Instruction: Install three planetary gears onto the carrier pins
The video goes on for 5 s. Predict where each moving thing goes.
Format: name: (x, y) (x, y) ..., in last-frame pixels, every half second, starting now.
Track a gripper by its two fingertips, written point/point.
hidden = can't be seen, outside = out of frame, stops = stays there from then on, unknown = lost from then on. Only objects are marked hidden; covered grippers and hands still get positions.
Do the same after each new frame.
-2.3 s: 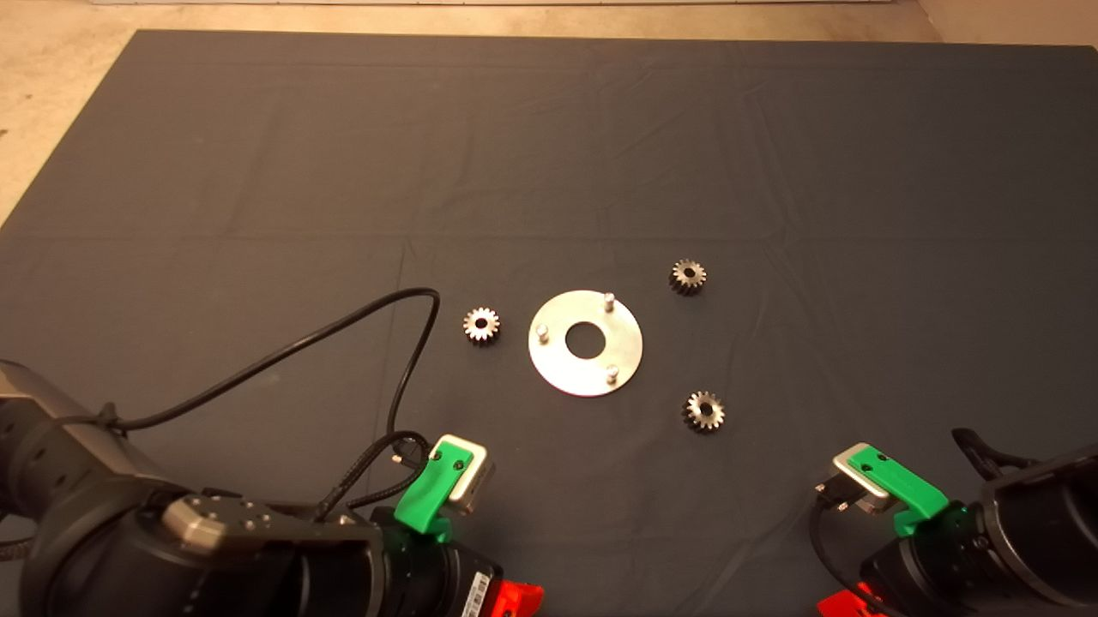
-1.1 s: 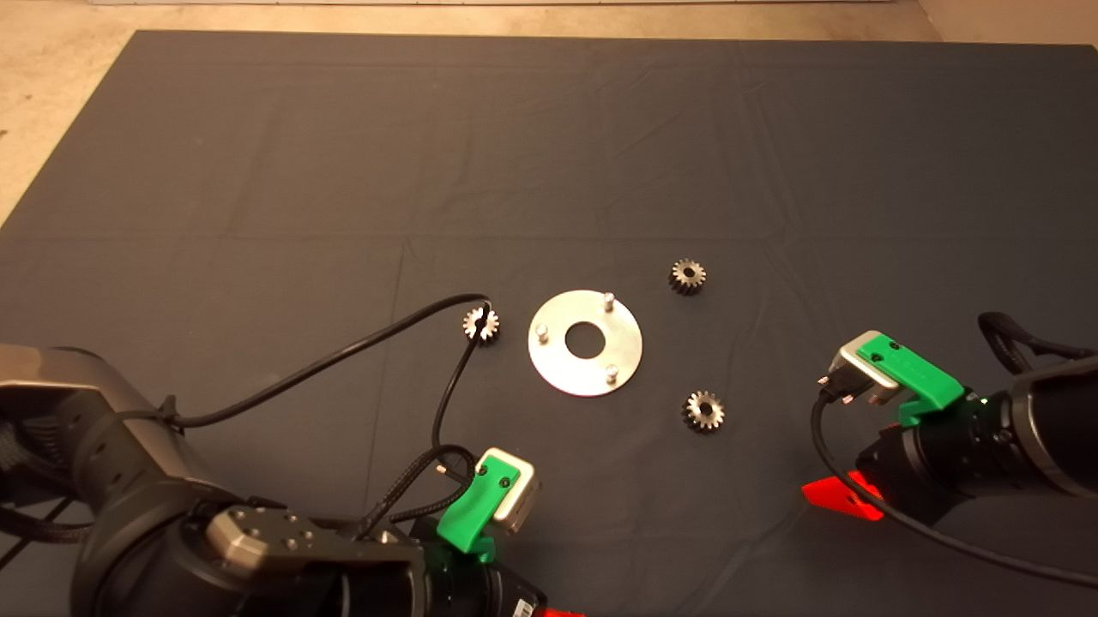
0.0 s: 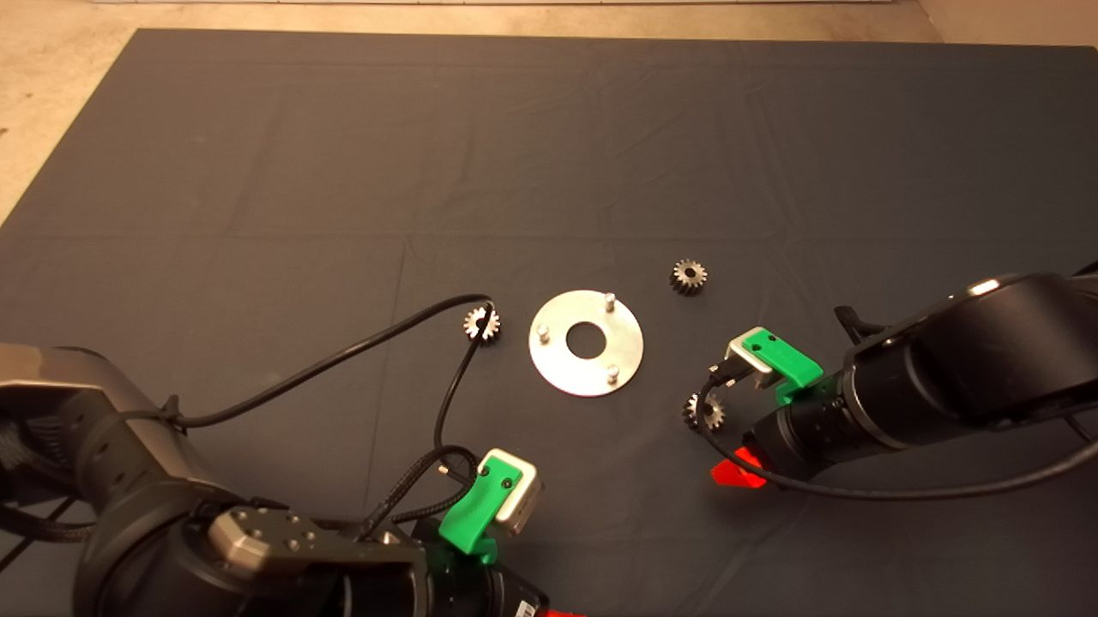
robot's right gripper: (722, 474)/(787, 431) (711, 458)/(773, 417) (696, 450)/(756, 409) (684, 455)/(741, 414) (682, 447)/(728, 410) (679, 441)/(720, 407) (682, 435)/(717, 405) (686, 428)/(714, 404) stops

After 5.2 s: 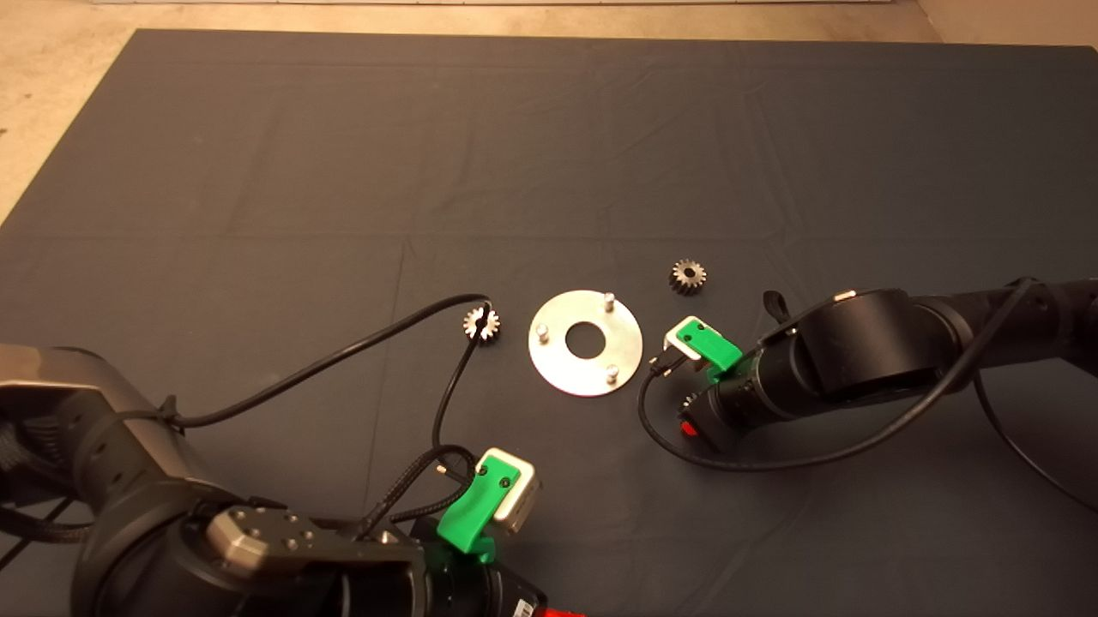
small steel gear: (702, 411) (694, 392) (686, 355) (667, 352) (647, 355) (635, 362) (633, 372) hidden hidden hidden hidden
robot's right gripper: (690, 423)/(708, 407) (683, 406)/(702, 390) (679, 363)/(698, 346) (653, 367)/(672, 349) (632, 366)/(652, 348) (628, 367)/(648, 350) (619, 381)/(639, 364) (599, 373)/(620, 357) (600, 370)/(620, 355) (601, 382)/(621, 366) (604, 386)/(624, 370)

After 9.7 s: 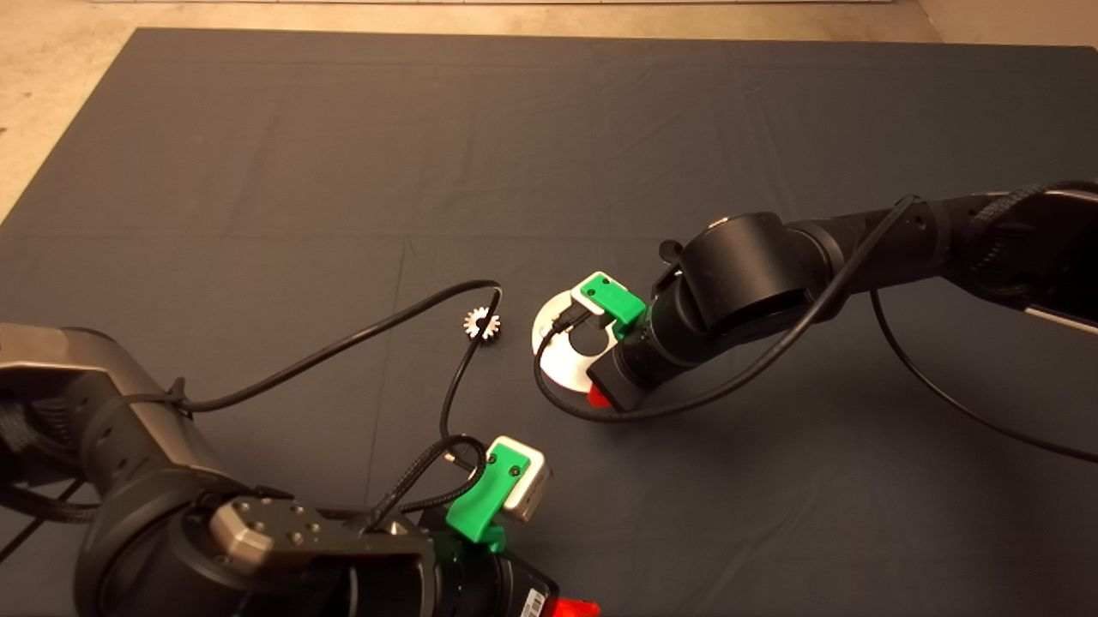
robot's left gripper: (492, 550)/(584, 608) (493, 551)/(585, 609) (495, 549)/(587, 608) (505, 554)/outside (508, 556)/outside (512, 559)/outside (516, 561)/outside (521, 565)/outside stops
robot's right gripper: (595, 392)/(633, 361) (632, 372)/(679, 339) (671, 347)/(725, 314) (689, 324)/(741, 293) (696, 309)/(748, 281) (688, 304)/(741, 277) (673, 298)/(725, 274) (669, 293)/(720, 271) (666, 289)/(716, 269) (669, 287)/(710, 270) (674, 285)/(705, 272)

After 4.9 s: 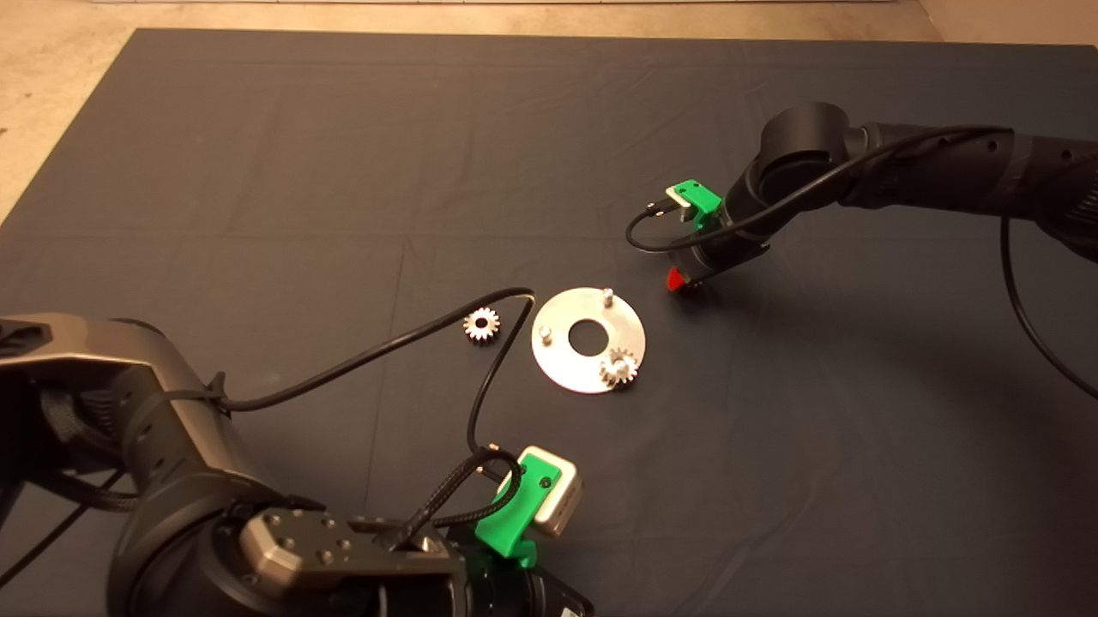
small steel gear: (688, 276) (688, 276) (688, 276) (686, 269) (678, 248) (670, 236) (651, 262) (624, 286) stops
robot's right gripper: (673, 285)/(706, 272) (675, 284)/(701, 273) (677, 283)/(699, 274) (676, 285)/(697, 276) (676, 257)/(697, 249) (661, 241)/(683, 233) (645, 265)/(666, 255) (618, 291)/(639, 279) (615, 291)/(636, 279) (607, 294)/(628, 281) (616, 296)/(637, 283)

